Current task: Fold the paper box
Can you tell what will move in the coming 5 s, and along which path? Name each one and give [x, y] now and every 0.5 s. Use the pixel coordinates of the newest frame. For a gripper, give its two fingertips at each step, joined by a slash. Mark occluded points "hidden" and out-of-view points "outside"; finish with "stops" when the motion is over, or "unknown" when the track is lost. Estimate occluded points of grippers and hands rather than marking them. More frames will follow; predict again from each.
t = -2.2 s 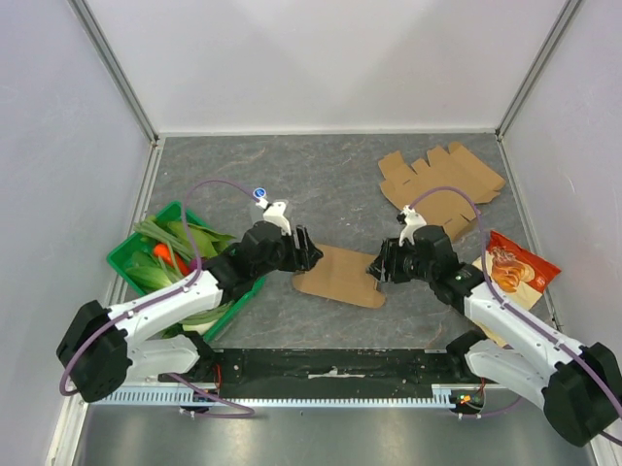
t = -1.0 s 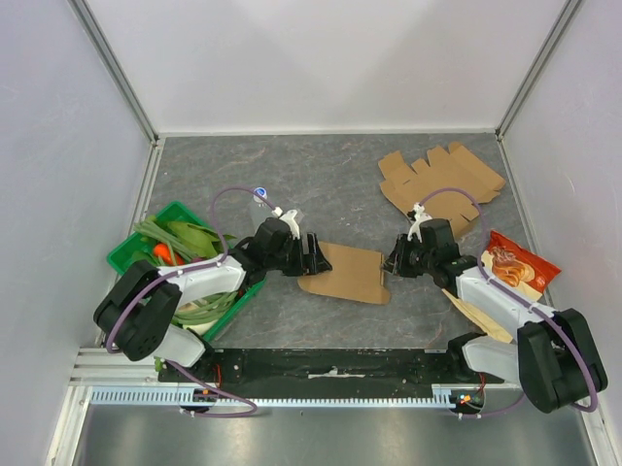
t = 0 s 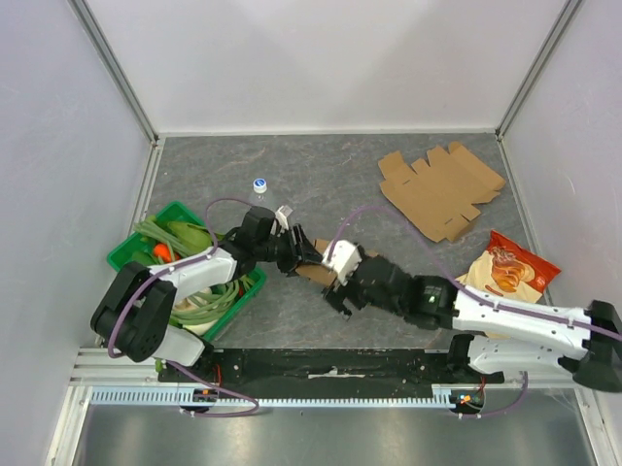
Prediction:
brown cardboard box: [341, 269] [345, 276] [345, 275] [344, 279] [338, 286] [341, 286] [344, 286] [346, 286] [347, 282] [349, 279] [343, 275]
robot's left gripper: [316, 269]/[326, 262] [314, 283]/[322, 272] [309, 286]/[322, 269] [295, 287]/[312, 274] [286, 297]/[303, 286] [293, 294]/[309, 286] [297, 295]/[316, 287] [306, 299]/[323, 290] [318, 289]/[328, 282] [320, 287]/[330, 277] [312, 288]/[319, 274]
robot's right gripper: [328, 295]/[347, 267] [338, 294]/[351, 265] [342, 289]/[348, 274] [332, 297]/[350, 268] [372, 251]/[391, 246] [368, 270]/[374, 268] [371, 268]/[373, 268] [373, 267]/[375, 267] [373, 267]/[387, 266] [331, 303]/[349, 272] [331, 305]/[346, 276]

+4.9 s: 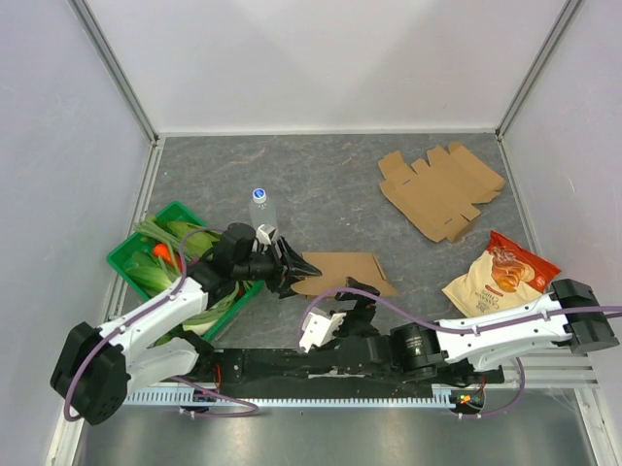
brown cardboard box: [343, 275] [341, 273] [339, 273] [338, 277] [345, 279] [352, 281] [356, 286] [358, 292] stops
robot's left gripper: [312, 287]/[320, 274] [308, 290]/[314, 275] [308, 292]/[314, 277] [309, 296]/[314, 281] [307, 296]/[314, 275] [270, 270]/[285, 257] [278, 274]/[295, 278] [301, 263]/[314, 272] [312, 264]/[318, 268] [320, 266]/[320, 266] [321, 266]/[321, 266]
robot's right gripper: [332, 309]/[346, 279] [329, 293]/[343, 266] [327, 297]/[339, 267] [325, 297]/[336, 269] [326, 295]/[332, 278] [338, 298]/[345, 281] [342, 300]/[348, 284] [343, 302]/[348, 286] [342, 301]/[347, 286] [340, 298]/[350, 277] [338, 298]/[350, 275]

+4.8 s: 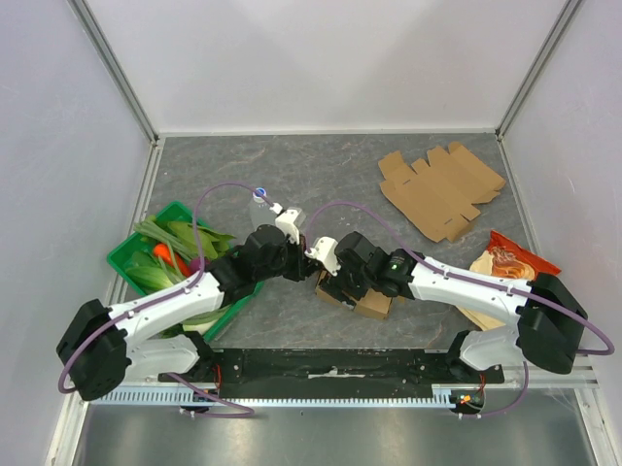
robot's left gripper: [321, 266]/[321, 266] [321, 268]/[321, 268] [315, 266]/[319, 267] [320, 264]/[320, 264] [320, 267]/[320, 267] [320, 268]/[320, 268] [318, 269]/[318, 269] [315, 270]/[315, 270] [319, 271]/[319, 271] [319, 285]/[319, 285] [315, 285]/[315, 285]
robot's right gripper: [338, 297]/[350, 275] [338, 298]/[349, 275] [337, 297]/[348, 274] [336, 296]/[348, 273] [336, 296]/[347, 273] [336, 296]/[347, 273] [337, 296]/[347, 273] [336, 296]/[346, 273] [336, 295]/[347, 270] [336, 290]/[354, 264] [354, 265]/[383, 247]

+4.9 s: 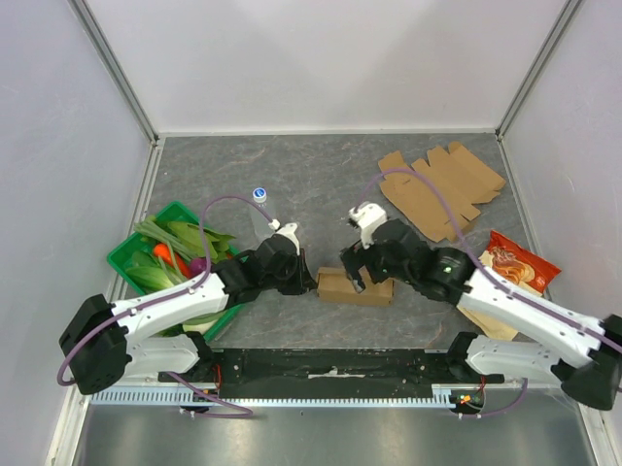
brown cardboard box: [356, 286] [355, 286] [356, 286] [357, 282] [355, 281] [345, 278] [339, 276] stops
robot's left gripper: [316, 285]/[316, 285] [317, 279]/[318, 279] [316, 275]/[327, 277] [321, 271]/[329, 273] [319, 270]/[329, 271] [304, 263]/[305, 263] [303, 263]/[307, 264] [302, 263]/[309, 264] [305, 264]/[314, 266] [307, 264]/[310, 264] [307, 264]/[309, 264]
robot's right gripper: [348, 272]/[374, 251] [390, 279]/[408, 272] [397, 284]/[407, 281] [399, 275]/[399, 275] [391, 272]/[391, 272] [374, 275]/[374, 275] [375, 272]/[380, 271] [380, 265]/[380, 265] [378, 264]/[378, 264] stops

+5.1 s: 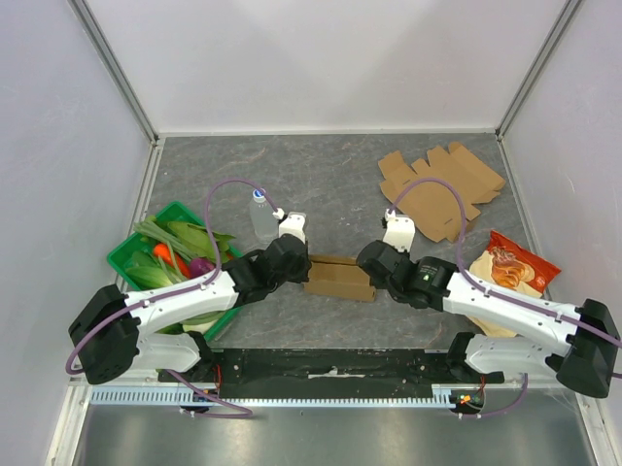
brown cardboard box: [340, 278] [340, 279] [337, 278] [335, 278] [334, 278] [335, 285] [336, 290] [336, 290] [338, 293] stops
robot's left gripper: [307, 264]/[309, 264] [308, 265]/[310, 265] [303, 267]/[313, 269] [293, 269]/[314, 273] [318, 247]/[318, 247] [313, 268]/[313, 268] [311, 274]/[314, 274] [323, 268]/[324, 268] [316, 278]/[321, 278] [313, 295]/[315, 295] [311, 303]/[315, 303]
robot's right gripper: [376, 269]/[376, 269] [378, 272]/[378, 272] [374, 271]/[374, 271] [371, 271]/[371, 271] [371, 271]/[371, 271] [369, 273]/[370, 273] [359, 265]/[384, 262] [366, 266]/[366, 266] [371, 270]/[371, 270] [373, 280]/[373, 280] [367, 284]/[367, 284]

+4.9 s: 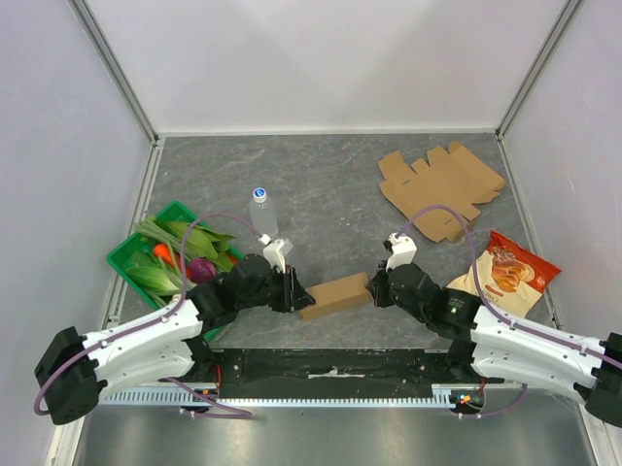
brown cardboard box: [335, 296] [339, 297] [343, 293] [347, 290] [350, 262] [347, 197] [340, 162] [344, 163] [341, 166] stops
flat unfolded cardboard box blank: [441, 189] [441, 189] [441, 189] [441, 189] [441, 189] [442, 188] [441, 185] [437, 183] [427, 179] [392, 181] [351, 225]
robot's left gripper: [310, 300]/[314, 300] [319, 320]/[322, 321] [316, 318]/[327, 321] [297, 297]/[317, 298] [315, 280]/[326, 280] [317, 183]/[327, 182] [317, 152]/[342, 151] [334, 130]/[359, 133] [356, 198]/[379, 207] [329, 222]/[352, 233] [294, 235]/[316, 244]
robot's right gripper: [367, 283]/[367, 283] [375, 299]/[375, 299] [370, 313]/[391, 308] [363, 287]/[389, 285] [366, 279]/[381, 281] [359, 181]/[373, 183] [369, 165]/[395, 171] [445, 202]/[464, 219] [447, 218]/[447, 218] [457, 166]/[457, 166] [375, 229]/[375, 229]

